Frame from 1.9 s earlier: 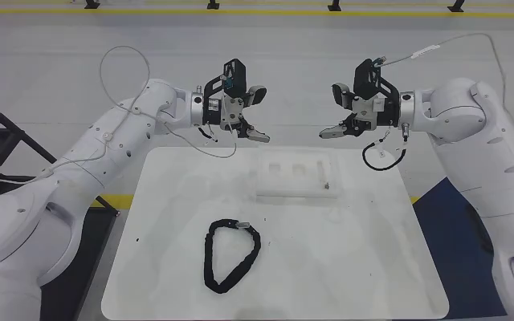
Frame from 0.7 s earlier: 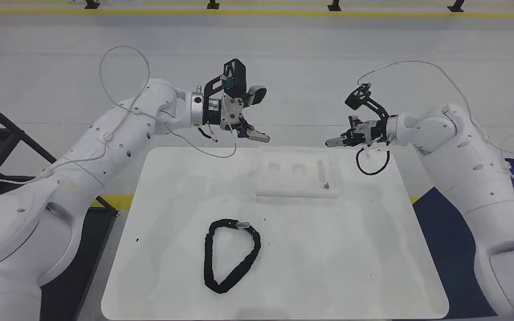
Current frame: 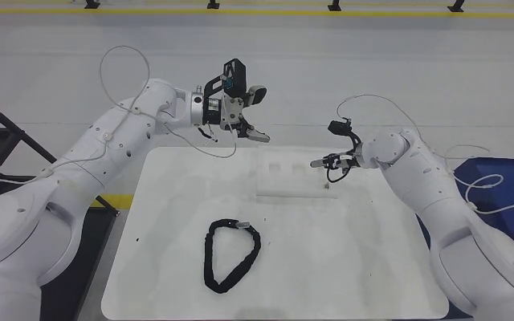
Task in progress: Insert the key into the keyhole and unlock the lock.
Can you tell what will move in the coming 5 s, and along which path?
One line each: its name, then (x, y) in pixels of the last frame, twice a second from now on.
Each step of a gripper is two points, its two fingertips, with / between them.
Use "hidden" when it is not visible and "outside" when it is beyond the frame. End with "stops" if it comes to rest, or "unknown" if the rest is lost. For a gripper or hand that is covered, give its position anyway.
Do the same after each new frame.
small metal key: (327, 186) (327, 186) (327, 186) (327, 186) (326, 186) (326, 185) (323, 179) (318, 174) (317, 171) (321, 165) (324, 160)
robot's right gripper: (310, 165)/(339, 167) (309, 168)/(339, 171) (305, 183)/(337, 178) (306, 192)/(338, 185) (320, 187)/(330, 186) (324, 189)/(327, 189) (325, 182)/(325, 182) (317, 179)/(318, 178) (311, 171)/(312, 171) (320, 167)/(321, 167) (327, 163)/(327, 163)

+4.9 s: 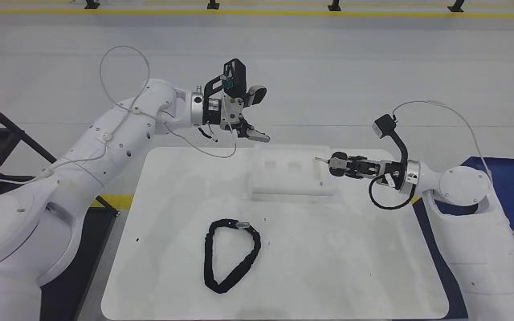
small metal key: (324, 160) (324, 160) (324, 160) (324, 160) (324, 160) (324, 160) (324, 160) (324, 160) (324, 160) (323, 161) (317, 174)
black chain lock: (231, 254) (231, 254) (231, 254) (231, 254) (231, 254) (231, 254) (231, 254) (231, 254) (232, 254) (234, 252) (242, 242)
robot's left gripper: (265, 91)/(269, 142) (258, 108)/(263, 156) (250, 152)/(249, 197) (245, 185)/(237, 228) (245, 187)/(236, 231) (241, 194)/(232, 237) (243, 202)/(231, 244) (243, 214)/(235, 239) (244, 223)/(241, 233) (248, 218)/(247, 221) (264, 211)/(263, 214)
robot's right gripper: (327, 163)/(327, 163) (327, 163)/(327, 163) (327, 163)/(327, 163) (327, 163)/(327, 163) (327, 163)/(327, 163) (327, 163)/(327, 163) (327, 163)/(327, 163) (327, 163)/(327, 163) (327, 163)/(327, 163) (327, 163)/(327, 163) (315, 179)/(315, 179)

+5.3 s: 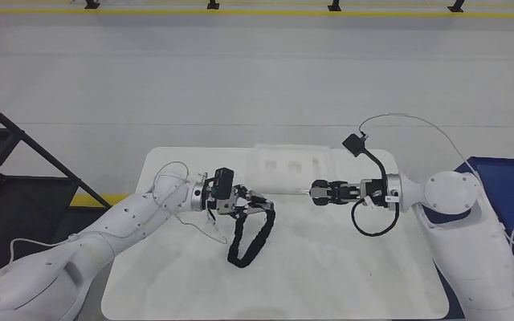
small metal key: (308, 192) (305, 199) (302, 206) (300, 212) (301, 211) (302, 213) (303, 216) (301, 216) (298, 215) (299, 210) (289, 198)
black chain lock: (251, 232) (258, 224) (264, 216) (271, 214) (275, 219) (277, 220) (277, 223) (277, 224) (277, 224) (275, 223) (264, 215)
robot's left gripper: (266, 202)/(266, 206) (270, 195)/(269, 200) (271, 196)/(271, 200) (278, 196)/(278, 200) (284, 199)/(284, 203) (286, 201)/(286, 206) (287, 205)/(286, 210) (287, 207)/(286, 212) (290, 208)/(289, 213) (288, 205)/(287, 210) (274, 191)/(274, 195)
robot's right gripper: (308, 194)/(308, 193) (309, 198)/(309, 198) (306, 202)/(307, 202) (301, 215)/(301, 215) (301, 214)/(301, 213) (302, 215)/(303, 215) (302, 219)/(303, 219) (301, 219)/(302, 219) (299, 220)/(299, 219) (290, 224)/(305, 210) (296, 246)/(312, 207)

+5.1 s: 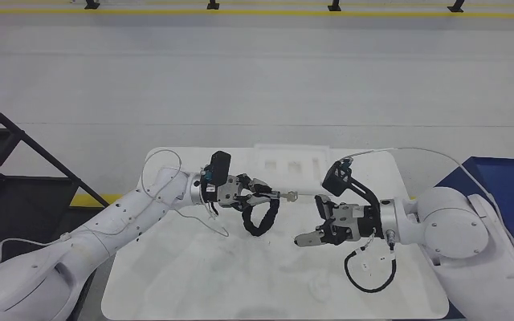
small metal key: (287, 196) (288, 201) (289, 206) (290, 210) (291, 210) (293, 209) (293, 207) (288, 207) (280, 207) (275, 221) (276, 222)
black chain lock: (261, 213) (262, 217) (263, 222) (263, 226) (264, 226) (266, 227) (271, 229) (274, 232) (273, 236) stops
robot's left gripper: (272, 191)/(271, 195) (272, 198)/(272, 203) (275, 204)/(274, 208) (276, 204)/(276, 208) (277, 205)/(276, 209) (279, 207)/(278, 211) (281, 210)/(280, 214) (275, 204)/(274, 207) (265, 205)/(265, 209) (262, 190)/(261, 221) (252, 137)/(250, 185)
robot's right gripper: (296, 246)/(313, 207) (299, 249)/(317, 204) (297, 257)/(300, 192) (291, 228)/(295, 198) (290, 215)/(291, 206) (289, 212)/(291, 203) (291, 206)/(291, 205) (287, 216)/(297, 192) (294, 231)/(312, 182) (298, 227)/(314, 181) (314, 198)/(323, 150)

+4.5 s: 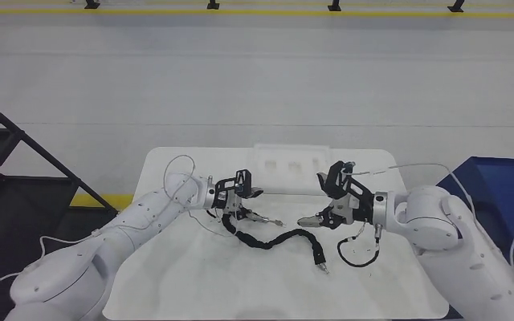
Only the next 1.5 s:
robot's left gripper: (262, 190)/(261, 221) (252, 137)/(250, 185) (248, 98)/(248, 152) (250, 88)/(253, 140)
robot's right gripper: (298, 227)/(314, 181) (314, 198)/(323, 150) (325, 167)/(330, 119) (332, 155)/(338, 106)

